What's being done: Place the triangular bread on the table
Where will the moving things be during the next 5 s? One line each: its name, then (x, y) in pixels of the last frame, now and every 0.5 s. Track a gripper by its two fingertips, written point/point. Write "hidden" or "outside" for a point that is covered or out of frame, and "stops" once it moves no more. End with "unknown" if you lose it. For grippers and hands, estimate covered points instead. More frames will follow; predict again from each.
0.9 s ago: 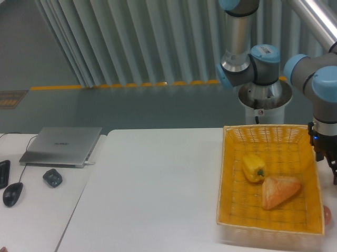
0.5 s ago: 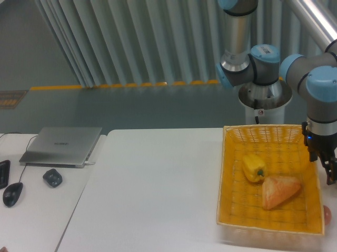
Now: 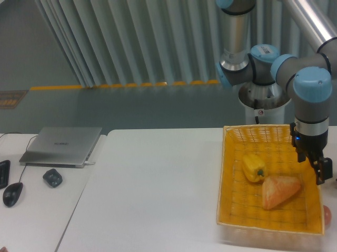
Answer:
triangular bread: (279, 191) (279, 191) (279, 191) (279, 191) (279, 191) (279, 191) (280, 191) (281, 191) (285, 189) (294, 184) (303, 179)
gripper: (319, 182)/(301, 161) (301, 182)/(282, 163) (276, 180)/(258, 161) (283, 186)/(270, 166) (290, 191)/(280, 168) (290, 197)/(281, 174) (289, 198)/(279, 175) (285, 198)/(277, 179) (284, 191)/(281, 185) (285, 185)/(282, 179) (298, 177)/(294, 171)

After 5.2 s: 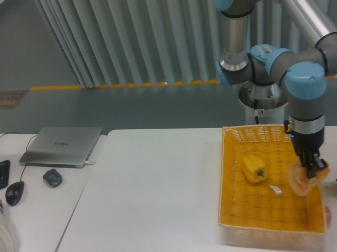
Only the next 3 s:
gripper: (309, 176)/(305, 170) outside outside outside outside outside outside

